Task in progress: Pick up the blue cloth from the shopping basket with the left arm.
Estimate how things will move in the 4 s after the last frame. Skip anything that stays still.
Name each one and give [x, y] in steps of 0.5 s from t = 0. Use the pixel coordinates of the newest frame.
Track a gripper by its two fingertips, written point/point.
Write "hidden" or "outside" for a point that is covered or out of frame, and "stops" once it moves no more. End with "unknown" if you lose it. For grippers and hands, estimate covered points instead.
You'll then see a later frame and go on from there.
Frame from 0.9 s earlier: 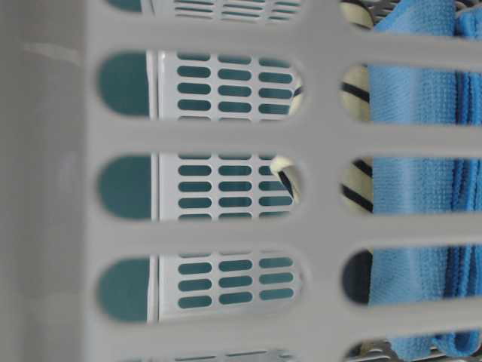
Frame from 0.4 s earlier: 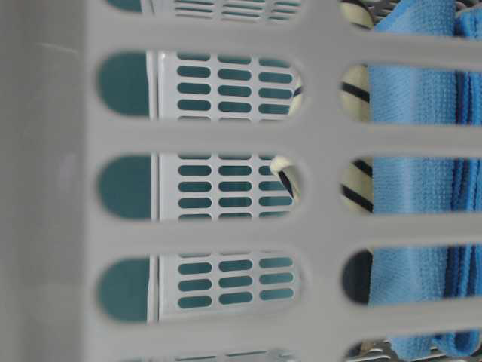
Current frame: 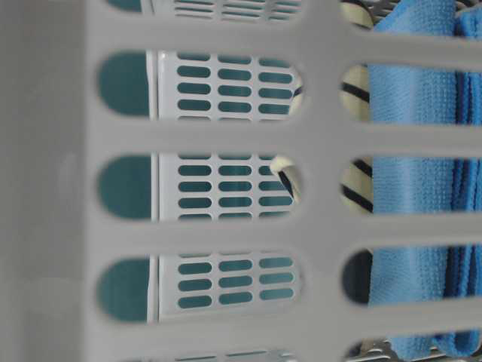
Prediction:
blue cloth: [431, 178] [431, 178] [433, 177] [424, 171] [328, 155] hidden hidden hidden hidden
black robot gripper: outside [261, 170]/[264, 183] [398, 180]/[399, 193] [464, 179]/[465, 194] [348, 178]/[349, 190] outside outside outside outside

